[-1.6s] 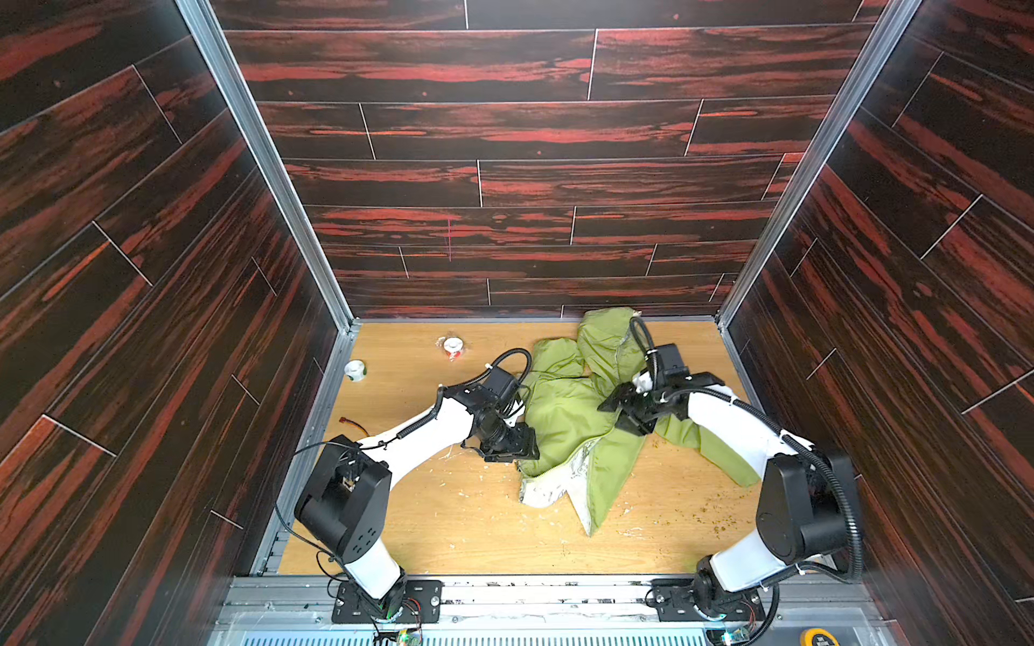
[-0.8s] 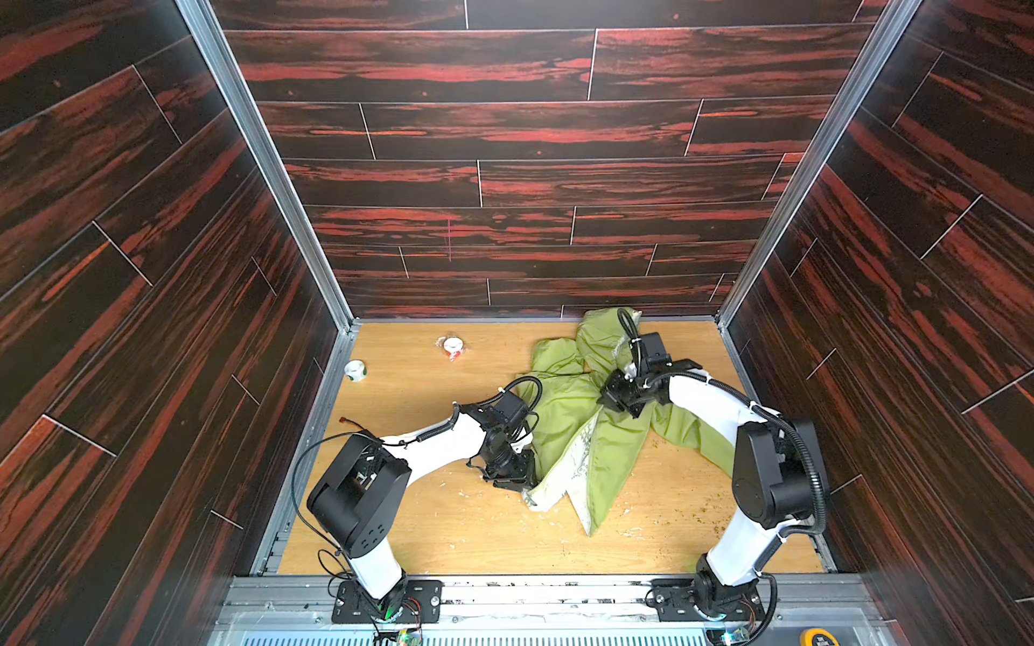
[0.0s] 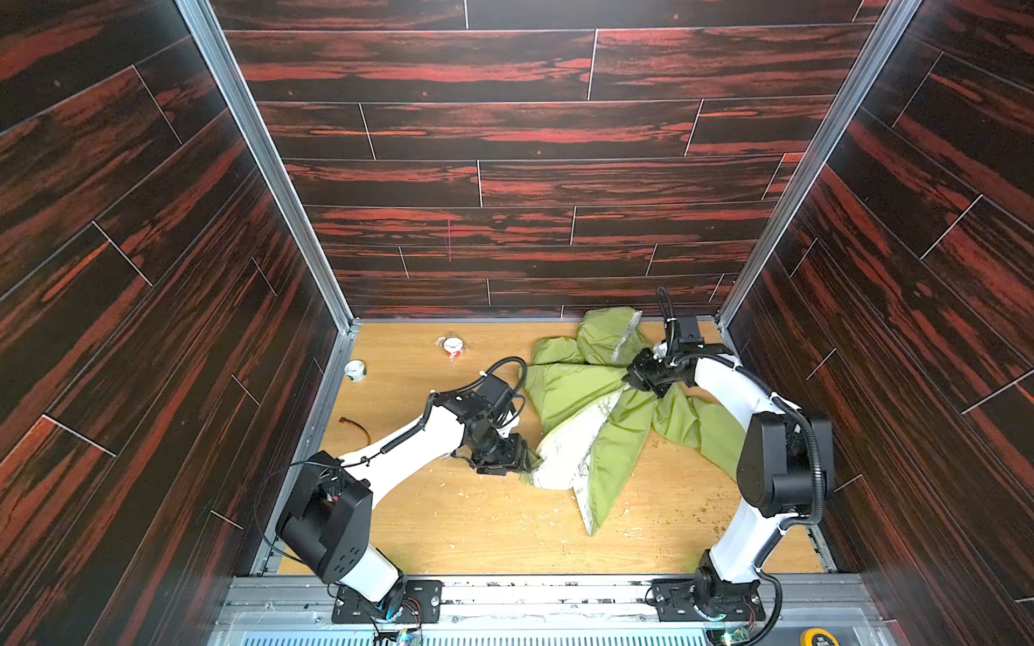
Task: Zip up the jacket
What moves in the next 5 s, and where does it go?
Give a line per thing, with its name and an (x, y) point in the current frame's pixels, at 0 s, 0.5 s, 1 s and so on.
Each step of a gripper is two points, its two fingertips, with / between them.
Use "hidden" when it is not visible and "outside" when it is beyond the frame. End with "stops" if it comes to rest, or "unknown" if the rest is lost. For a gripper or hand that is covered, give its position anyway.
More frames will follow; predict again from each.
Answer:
robot's left gripper: (507, 473)/(530, 471) (487, 456)/(510, 464) (504, 461)/(525, 477) (516, 459)/(526, 467) (504, 455)/(505, 456) (499, 464)/(500, 465) (559, 463)/(560, 464) (586, 489)/(606, 506) (533, 447)/(563, 450) (527, 436)/(554, 443) (537, 452)/(546, 456)
robot's right gripper: (624, 379)/(624, 379) (629, 399)/(630, 400) (629, 396)/(629, 396) (629, 395)/(629, 395) (628, 391)/(628, 392) (602, 336)/(603, 337) (609, 316)/(609, 316) (647, 320)/(657, 335) (652, 356)/(662, 372) (610, 402)/(624, 419) (598, 400)/(606, 409)

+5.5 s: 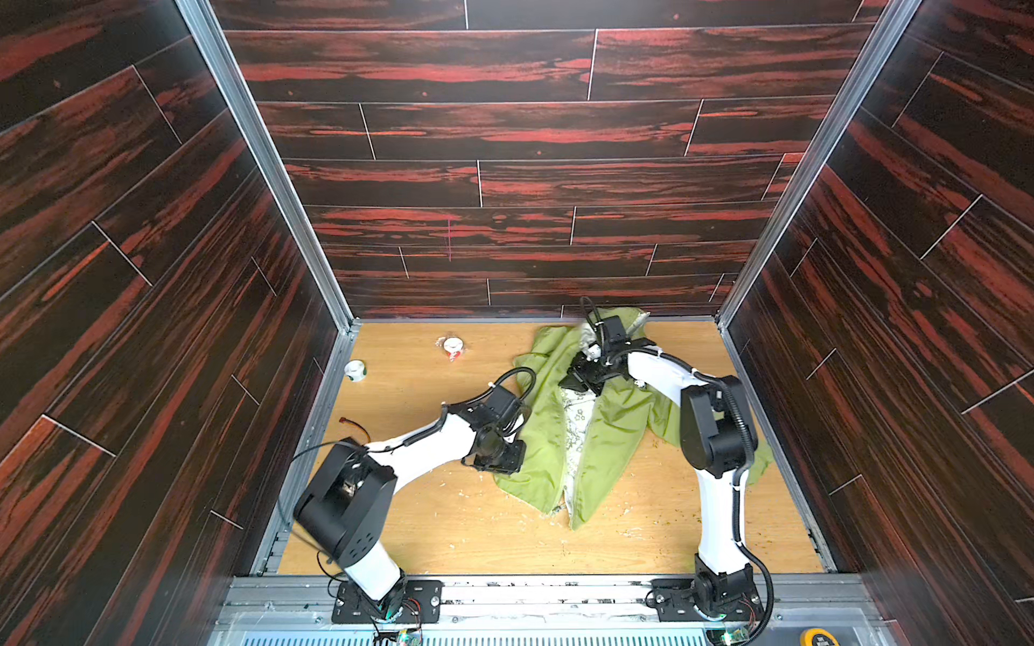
robot's left gripper: (516, 470)/(518, 470) (500, 467)/(513, 466) (501, 452)/(519, 450) (507, 466)/(523, 463) (512, 475)/(519, 474) (514, 474)/(520, 473) (510, 452)/(519, 450) (522, 477)/(527, 476) (522, 484)/(525, 483) stops
robot's right gripper: (561, 384)/(562, 385) (546, 383)/(556, 392) (568, 396)/(583, 408) (580, 450)/(596, 460) (593, 461)/(605, 470) (601, 423)/(613, 433) (580, 433)/(599, 444) (555, 471)/(573, 483) (546, 479)/(561, 490) (535, 489)/(546, 496) (541, 501)/(543, 502)

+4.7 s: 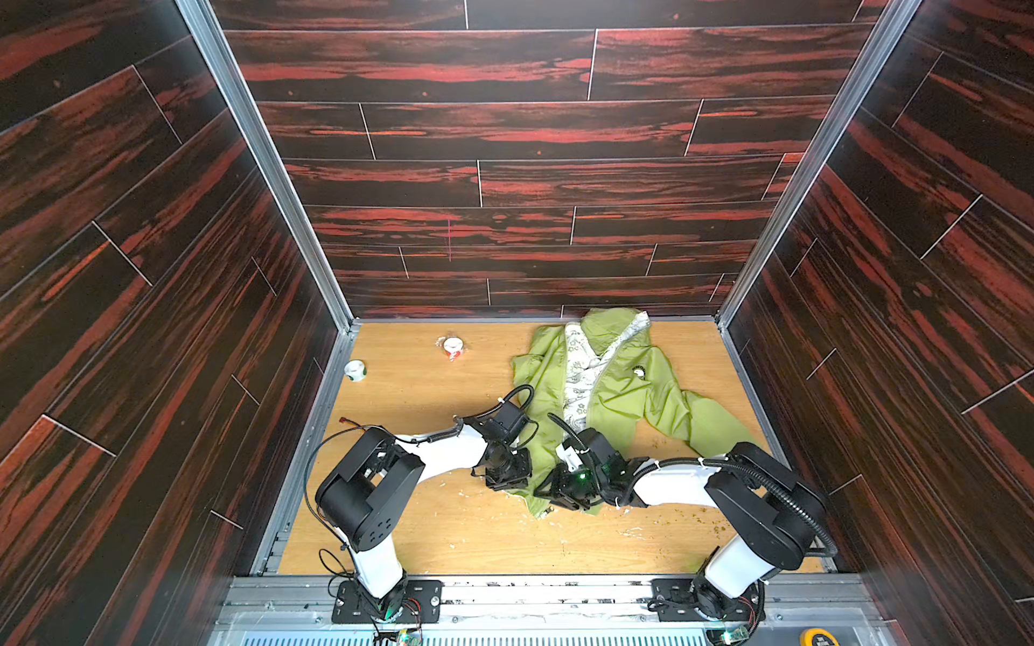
robot's left gripper: (525, 486)/(527, 485) (524, 484)/(528, 483) (499, 447)/(516, 441) (511, 451)/(527, 431) (541, 438)/(550, 414) (548, 421)/(555, 399) (552, 407)/(559, 388) (562, 388)/(567, 375) (574, 387)/(577, 379) (578, 391)/(579, 388) (580, 395)/(581, 393)
robot's right gripper: (535, 495)/(543, 500) (541, 492)/(542, 492) (552, 444)/(553, 444) (548, 413)/(549, 413) (538, 413)/(539, 413) (544, 405)/(544, 406) (557, 395)/(557, 396) (571, 389)/(571, 390) (578, 385)/(579, 386) stops

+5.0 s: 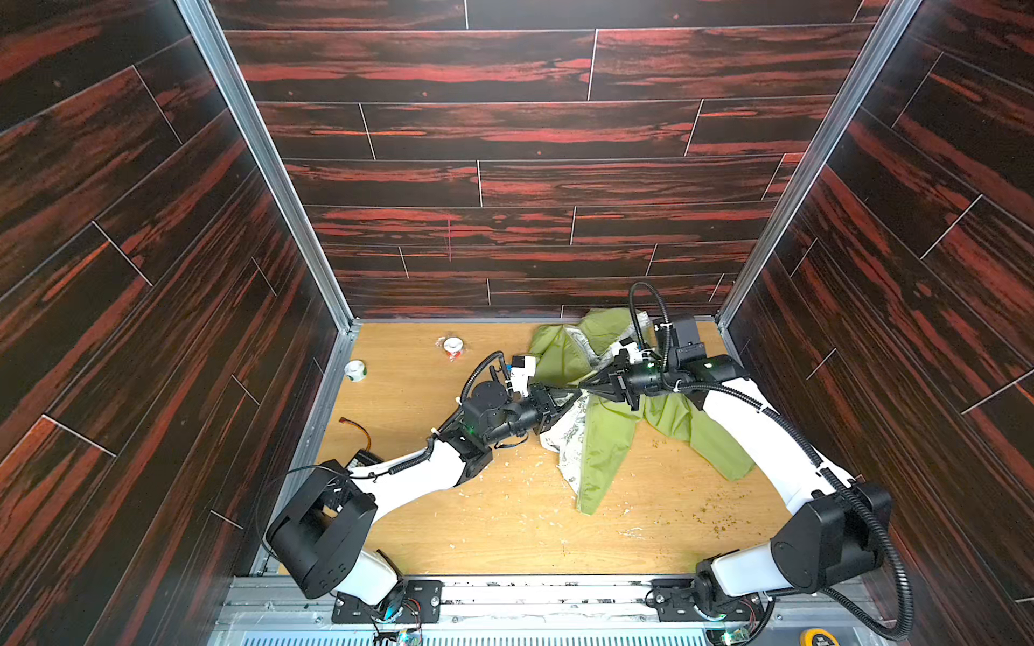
robot's left gripper: (580, 395)/(581, 393) (585, 395)/(587, 391) (579, 394)/(583, 387) (583, 393)/(585, 389) (584, 396)/(585, 394) (584, 399)/(584, 398) (580, 406)/(580, 406) (552, 401)/(553, 401) (508, 410)/(509, 410) stops
robot's right gripper: (581, 385)/(581, 386) (582, 384)/(582, 385) (585, 386)/(585, 387) (585, 386)/(586, 387) (586, 387)/(586, 388) (588, 386)/(595, 398) (606, 405)/(624, 428) (599, 460)/(619, 477) (584, 497)/(600, 515) (572, 497)/(586, 521) (583, 496)/(592, 518)

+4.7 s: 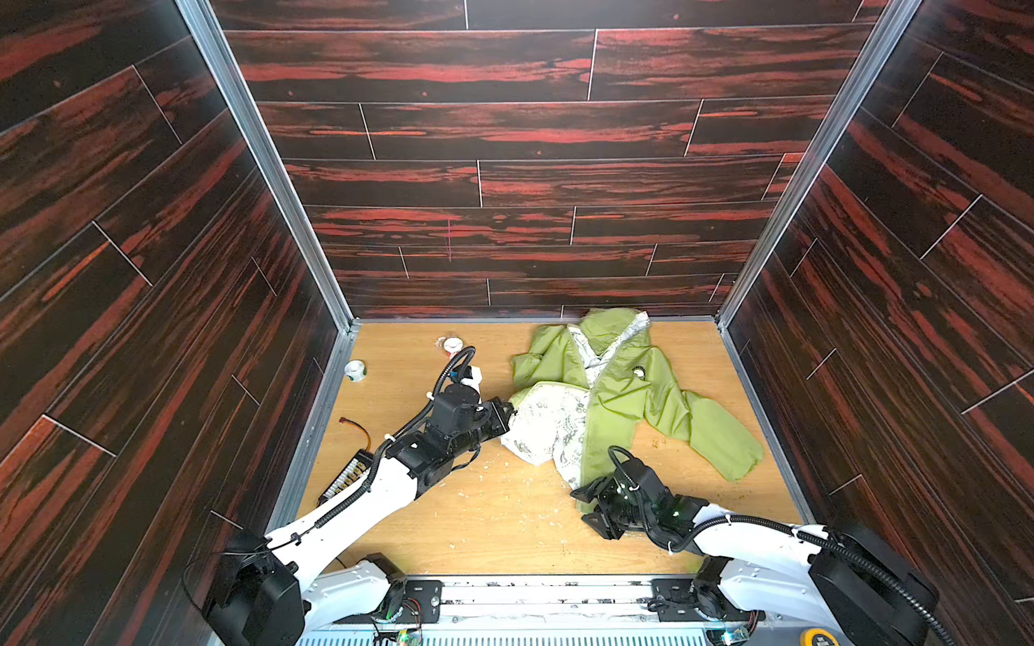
green jacket with white lining: (616, 402) (616, 402) (616, 402) (616, 402) (616, 402) (616, 399) (616, 391) (617, 382) stops
robot's left gripper: (510, 407)/(511, 407) (517, 408)/(518, 407) (520, 405)/(521, 405) (520, 404)/(521, 403) (520, 405)/(521, 404) (520, 405)/(521, 405) (518, 394)/(519, 393) (517, 364)/(518, 363) (533, 351)/(534, 351) stops
robot's right gripper: (573, 496)/(583, 519) (587, 498)/(596, 516) (587, 492)/(601, 518) (587, 498)/(600, 520) (586, 502)/(591, 510) (590, 495)/(590, 495) (585, 423)/(585, 424) (570, 380)/(570, 380) (568, 369)/(568, 370) (562, 350)/(562, 351) (559, 346)/(559, 346)

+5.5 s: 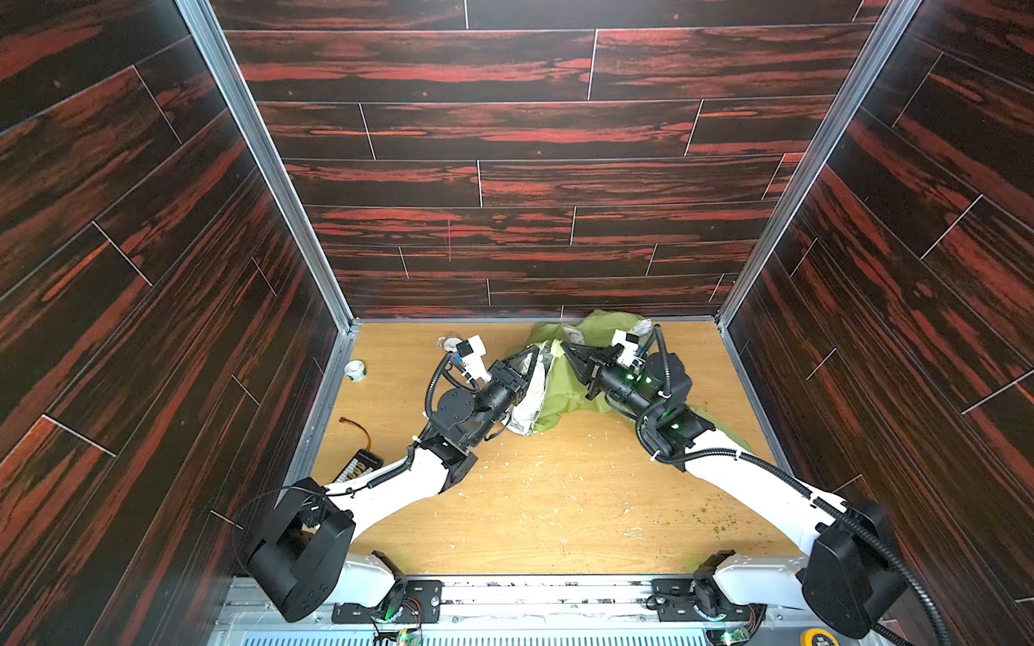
robot's left gripper: (537, 349)/(537, 348) (539, 345)/(539, 344) (546, 336)/(546, 335) stops

